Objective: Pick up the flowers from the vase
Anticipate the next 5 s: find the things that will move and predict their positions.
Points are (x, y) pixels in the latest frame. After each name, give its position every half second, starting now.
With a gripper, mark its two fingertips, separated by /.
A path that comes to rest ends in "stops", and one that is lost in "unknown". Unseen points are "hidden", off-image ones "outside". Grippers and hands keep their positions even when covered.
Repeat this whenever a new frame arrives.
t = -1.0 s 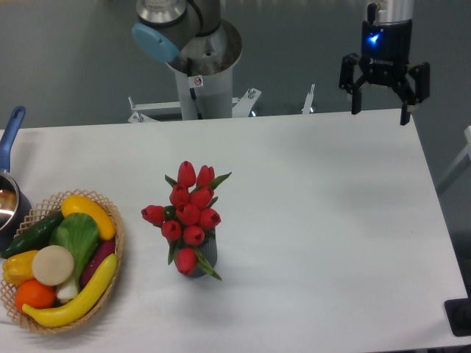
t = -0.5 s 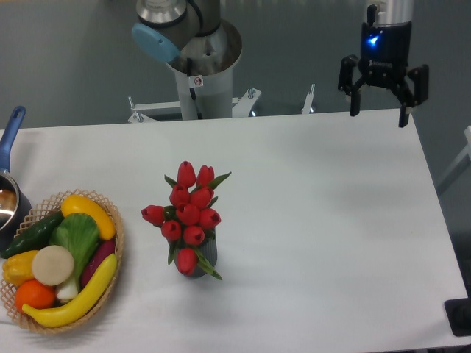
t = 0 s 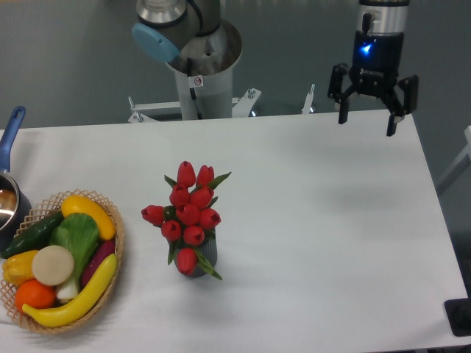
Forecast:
red tulip bouquet: (188, 219) (188, 219) (188, 219) (188, 219) (188, 219) (188, 219) (187, 218) (182, 216) (180, 213) (188, 205) (200, 182)
gripper: (389, 133)/(345, 122) (352, 160)/(307, 146) (294, 174)/(255, 153) (247, 185)/(211, 159) (234, 204)/(201, 175) (227, 226)/(195, 195) (211, 233)/(181, 200) (196, 238)/(169, 205) (188, 233)/(175, 217) (192, 232)/(177, 216) (191, 208)/(172, 192)

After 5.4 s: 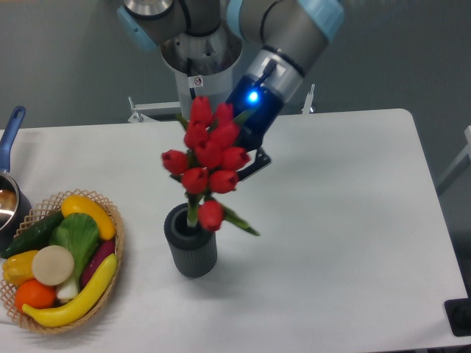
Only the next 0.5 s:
red tulip bouquet: (208, 164) (248, 143)
gripper: (202, 196)/(181, 180) (235, 177)/(211, 161)

